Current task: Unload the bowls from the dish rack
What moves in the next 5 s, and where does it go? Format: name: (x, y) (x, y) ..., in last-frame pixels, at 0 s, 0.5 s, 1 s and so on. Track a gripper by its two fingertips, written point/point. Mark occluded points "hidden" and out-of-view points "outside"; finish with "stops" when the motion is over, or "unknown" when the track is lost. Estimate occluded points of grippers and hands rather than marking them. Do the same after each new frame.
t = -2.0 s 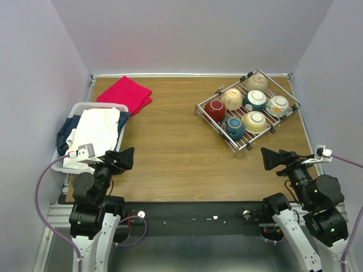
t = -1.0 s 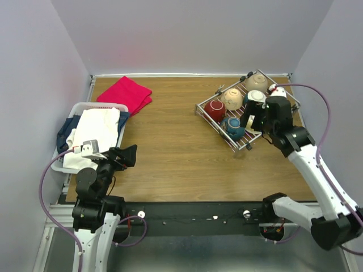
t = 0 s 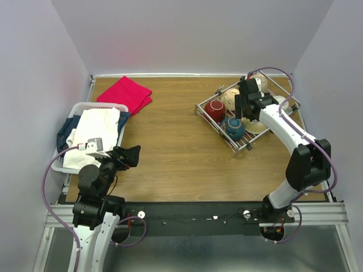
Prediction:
robot's right gripper: (244, 115)/(264, 115) (244, 107)/(264, 102) (242, 108)/(257, 98) (243, 109)/(256, 97) (243, 107)/(256, 96) (243, 107)/(256, 95) (243, 107)/(255, 96) (243, 106)/(255, 95) (243, 106)/(255, 95) (246, 102)/(259, 92) (246, 104)/(258, 94)

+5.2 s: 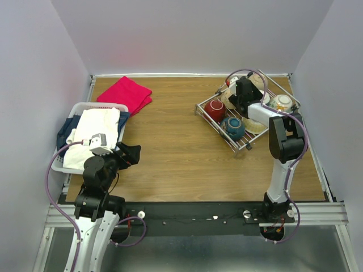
teal and white bowl: (259, 100) (260, 100) (260, 99) (259, 100) (260, 100) (259, 100) (257, 100) (254, 100) stops
robot's right gripper: (246, 105)/(259, 95) (247, 103)/(258, 94) (249, 92)/(252, 90) (247, 95)/(259, 91) (266, 82)/(282, 92) (266, 96)/(274, 110) (264, 96)/(268, 111) (262, 93)/(264, 107) (260, 92)/(263, 107) (258, 94)/(261, 105) (258, 93)/(262, 104)

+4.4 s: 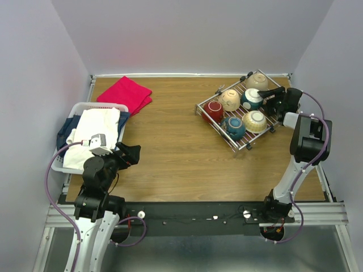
teal and white bowl: (252, 100) (252, 99) (253, 98) (255, 97) (258, 95) (257, 95) (244, 91) (217, 99) (188, 120) hidden (189, 131)
robot's right gripper: (258, 94)/(261, 105) (258, 93)/(262, 104) (257, 93)/(263, 103) (259, 91)/(267, 99) (261, 89)/(270, 96) (261, 90)/(271, 96) (252, 82)/(263, 87) (211, 93)/(222, 92) (182, 118)/(194, 110) (179, 129)/(188, 116) (181, 136)/(185, 125)

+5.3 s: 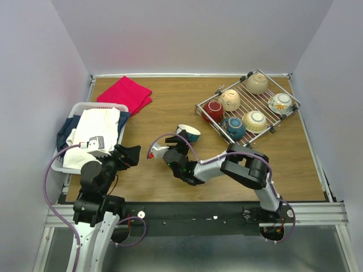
teal and white bowl: (188, 134) (186, 139) (183, 142) (183, 144) hidden (183, 144) stops
robot's left gripper: (123, 149)/(139, 146) (123, 149)/(139, 146) (123, 149)/(139, 146) (122, 148)/(138, 145) (123, 150)/(139, 145) (124, 150)/(141, 146) (127, 148)/(144, 145) (128, 148)/(145, 145) (128, 143)/(146, 142) stops
robot's right gripper: (180, 140)/(182, 130) (175, 152)/(178, 141) (173, 160)/(178, 147) (169, 161)/(177, 146) (178, 148)/(191, 133) (218, 111)/(238, 107) (248, 101)/(266, 107) (236, 93)/(252, 98) (257, 91)/(276, 92) (264, 101)/(281, 97) (266, 103)/(282, 98)

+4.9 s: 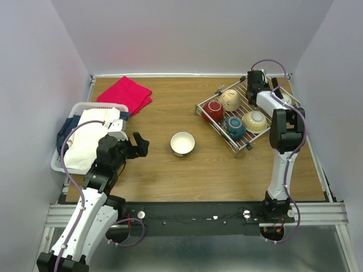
white bowl with orange flower pattern: (280, 104) (281, 104) (281, 104) (278, 103) (272, 100) (265, 96) (254, 89) (241, 90) (228, 93) (220, 95) (218, 98)
robot's left gripper: (130, 142)/(148, 141) (131, 142)/(148, 142) (131, 142)/(149, 142) (131, 142)/(149, 142) (131, 142)/(149, 142) (131, 142)/(148, 142) (131, 142)/(149, 141) (143, 125)/(160, 124) (173, 106)/(187, 104) (199, 101)/(210, 98) (212, 102)/(215, 101)
robot's right gripper: (266, 103)/(282, 97) (267, 103)/(282, 97) (267, 104)/(281, 98) (266, 104)/(278, 99) (259, 96)/(272, 93) (253, 90)/(266, 89) (248, 76)/(261, 78) (236, 82)/(248, 85) (227, 86)/(235, 91) (226, 87)/(231, 92) (224, 91)/(229, 96)

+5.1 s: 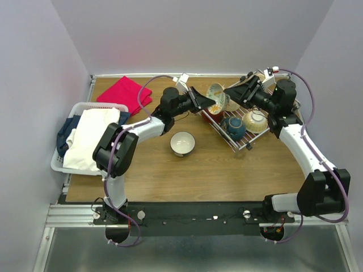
white bowl with orange flower pattern: (217, 99) (212, 108) (185, 113) (162, 125) (170, 117) (172, 116) stops
dark blue bowl: (233, 128) (233, 128) (233, 128) (233, 128) (233, 128) (233, 128) (233, 128) (234, 125) (242, 117) (247, 117) (245, 118)
yellow checked bowl: (254, 122) (254, 122) (254, 122) (254, 122) (254, 122) (254, 122) (254, 122) (256, 121) (264, 114) (269, 112) (270, 111)
robot's left gripper: (213, 102)/(214, 101) (205, 109)/(205, 109) (175, 112)/(175, 112) (152, 126)/(152, 126) (161, 119)/(161, 119) (159, 120)/(168, 118) (143, 118)/(161, 116) (129, 139)/(147, 138) (128, 136)/(146, 136) stops
robot's right gripper: (224, 91)/(229, 97) (225, 96)/(233, 101) (231, 109)/(244, 112) (232, 114)/(247, 116) (238, 117)/(255, 120) (242, 119)/(260, 122) (239, 121)/(257, 126) (241, 118)/(258, 124) (245, 106)/(261, 113) (249, 101)/(266, 106) (235, 114)/(254, 110)

